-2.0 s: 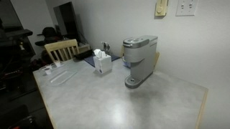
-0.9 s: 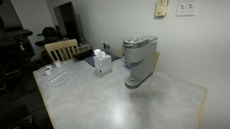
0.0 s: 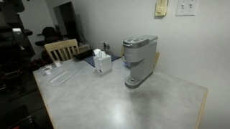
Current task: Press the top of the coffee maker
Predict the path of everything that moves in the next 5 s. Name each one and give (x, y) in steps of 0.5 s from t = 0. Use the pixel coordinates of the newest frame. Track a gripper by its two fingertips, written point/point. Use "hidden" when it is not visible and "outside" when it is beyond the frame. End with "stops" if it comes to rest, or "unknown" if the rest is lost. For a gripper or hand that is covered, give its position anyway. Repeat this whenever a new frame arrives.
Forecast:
gripper: (24, 42)/(25, 45) (35, 39)/(37, 42) (44, 36)/(48, 39) (54, 30)/(59, 36) (69, 34)/(70, 37) (81, 32)/(78, 31) (91, 32)/(86, 31) (96, 32)/(90, 31) (96, 32)/(90, 31) (99, 32)/(93, 32) (108, 32)/(101, 32)

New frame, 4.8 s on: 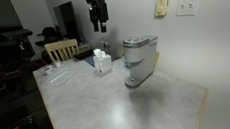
gripper: (105, 33)/(97, 32) (114, 31)/(106, 31) (122, 31)/(112, 30) (126, 35)/(115, 32) (131, 33)/(120, 31) (132, 31)/(120, 29) (135, 33)/(123, 32) (134, 36)/(128, 35) (133, 35)/(133, 35) (134, 37)/(134, 37) (134, 39)/(134, 39)

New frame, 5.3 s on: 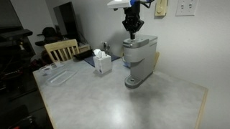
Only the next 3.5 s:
gripper: (133, 40)/(133, 40) (133, 40)/(133, 40) (132, 41)/(132, 41) (133, 41)/(133, 41) (134, 42)/(133, 42) (134, 41)/(133, 41) (135, 33)/(135, 33) (139, 28)/(134, 28)

